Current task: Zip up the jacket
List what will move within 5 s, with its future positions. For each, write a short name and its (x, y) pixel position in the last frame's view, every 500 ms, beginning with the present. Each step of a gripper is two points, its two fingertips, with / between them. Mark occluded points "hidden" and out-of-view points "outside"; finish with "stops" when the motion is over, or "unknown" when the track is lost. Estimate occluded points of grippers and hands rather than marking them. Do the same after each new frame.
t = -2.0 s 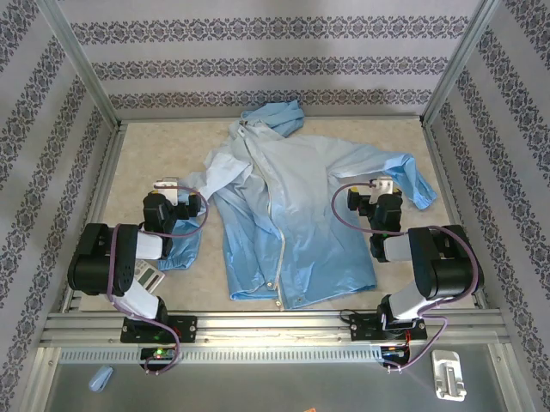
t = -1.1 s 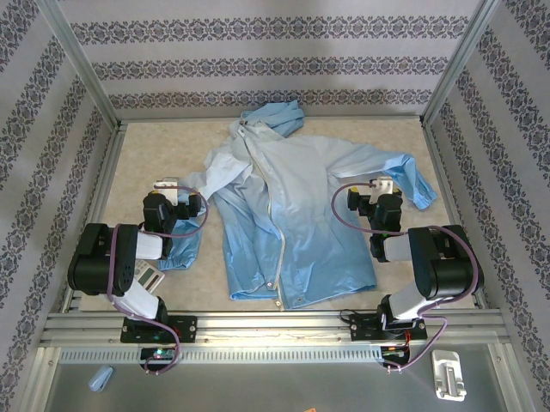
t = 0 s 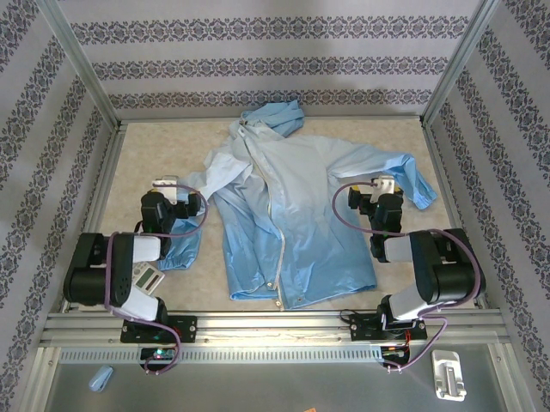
blue and white hooded jacket: (285, 208) (285, 208) (285, 208) (284, 205) (280, 199) (274, 190) stops
robot's left gripper: (165, 189)/(193, 191) (170, 180)/(191, 179) (238, 216)/(247, 217) (252, 229)/(258, 230) (247, 212)/(252, 212) (234, 189)/(239, 188) (229, 192)/(233, 191) (226, 243)/(231, 242) (230, 247)/(234, 246) (228, 246)/(234, 245) (235, 235)/(244, 233)
robot's right gripper: (357, 186)/(387, 187) (341, 163)/(372, 162) (302, 206)/(308, 206) (288, 225)/(292, 225) (288, 216)/(290, 217) (282, 200)/(283, 200) (273, 186)/(280, 186) (253, 219)/(261, 220) (248, 225)/(257, 227) (249, 222)/(249, 222) (244, 207)/(244, 207)

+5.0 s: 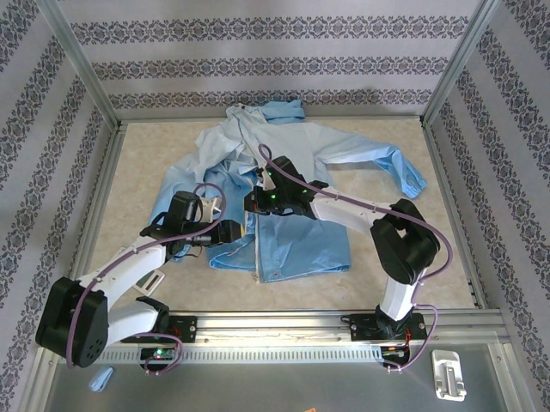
robot's left gripper: (235, 235)/(244, 233) (243, 233)/(249, 229) (244, 236)/(250, 231) (253, 232)/(253, 231) (254, 229)/(254, 229) (254, 224)/(254, 224) (246, 221)/(251, 218) (243, 226)/(248, 223) (242, 223)/(246, 221) (235, 226)/(240, 223) (241, 221)/(243, 219)
robot's right gripper: (244, 207)/(244, 207) (245, 208)/(245, 208) (255, 215)/(255, 215) (255, 213)/(256, 213) (257, 221)/(262, 223) (256, 221)/(256, 221) (252, 219)/(252, 219) (247, 213)/(247, 214) stops

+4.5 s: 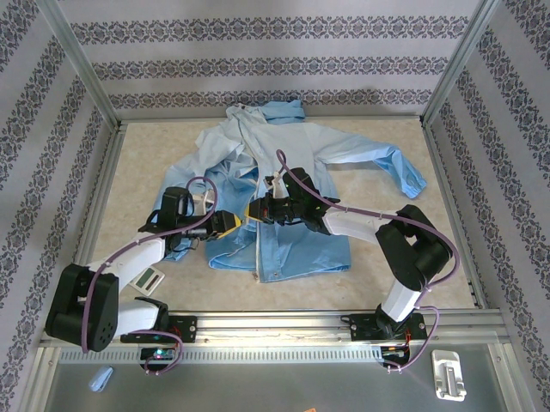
robot's left gripper: (235, 226)/(240, 223) (241, 221)/(243, 219) (242, 222)/(244, 221) (242, 223)/(244, 221) (243, 223)/(243, 223) (241, 223)/(241, 223) (240, 223)/(240, 223) (239, 225)/(239, 225) (237, 231)/(237, 231) (237, 236)/(237, 236) (237, 238)/(237, 238)
robot's right gripper: (245, 214)/(245, 214) (245, 214)/(245, 214) (244, 214)/(244, 214) (243, 214)/(243, 214) (245, 212)/(250, 215) (266, 241)/(277, 243) (268, 250)/(277, 252) (279, 226)/(279, 226) (276, 215)/(285, 217) (272, 243)/(286, 244) (263, 271)/(277, 268)

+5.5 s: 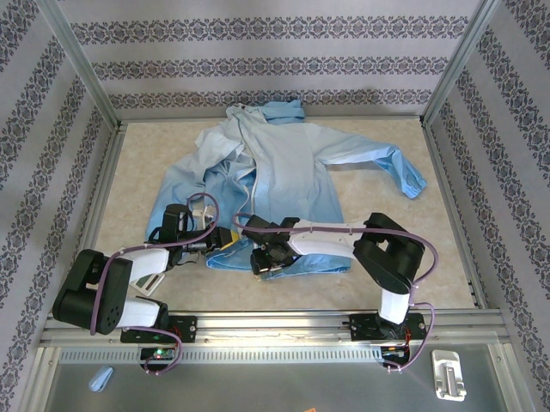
robot's left gripper: (237, 238)/(237, 238) (236, 241)/(236, 240) (240, 240)/(240, 240) (255, 254)/(256, 254) (255, 256)/(255, 256) (255, 251)/(255, 251) (255, 227)/(256, 227) (254, 230)/(254, 230) (251, 225)/(252, 225) (251, 212)/(251, 212) (251, 206)/(251, 206)
robot's right gripper: (260, 269)/(274, 266) (270, 263)/(271, 263) (269, 246)/(269, 246) (263, 248)/(264, 248) (257, 253)/(260, 252) (261, 246)/(261, 246) (268, 229)/(268, 229) (271, 219)/(271, 219) (267, 215)/(267, 215) (270, 202)/(270, 202) (266, 204)/(266, 204)

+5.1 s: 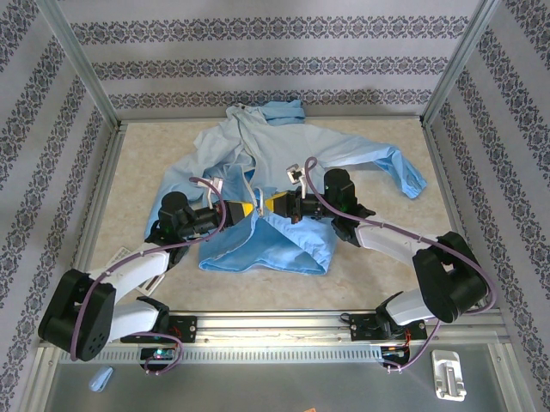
robot's left gripper: (251, 206)/(251, 206) (250, 208)/(250, 208) (250, 207)/(250, 208) (250, 209)/(250, 209) (249, 211)/(249, 211) (245, 214)/(245, 214) (244, 216)/(244, 216) (245, 220)/(246, 220) (243, 230)/(244, 230) (232, 229)/(239, 229) (239, 237)/(244, 233)
robot's right gripper: (266, 203)/(266, 203) (264, 201)/(264, 201) (264, 201)/(264, 201) (264, 201)/(264, 200) (263, 200)/(263, 200) (258, 203)/(258, 203) (257, 202)/(257, 202) (256, 203)/(256, 203) (254, 212)/(254, 212) (252, 221)/(252, 221) (251, 222)/(251, 222)

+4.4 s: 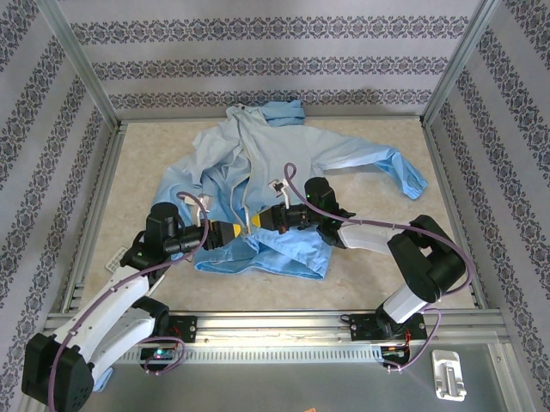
robot's left gripper: (232, 227)/(240, 228) (235, 239)/(241, 235) (242, 230)/(243, 228) (242, 231)/(242, 231) (242, 243)/(242, 243) (236, 259)/(236, 259) (235, 260)/(235, 260) (233, 275)/(233, 275) (234, 272)/(234, 272) (234, 271)/(234, 271) (241, 254)/(241, 254)
robot's right gripper: (252, 220)/(252, 220) (252, 222)/(252, 221) (251, 222)/(251, 222) (250, 221)/(251, 221) (249, 229)/(250, 229) (259, 228)/(265, 225) (258, 267)/(264, 259) (258, 262)/(267, 257) (248, 280)/(259, 277) (254, 279)/(255, 279) (263, 261)/(263, 261)

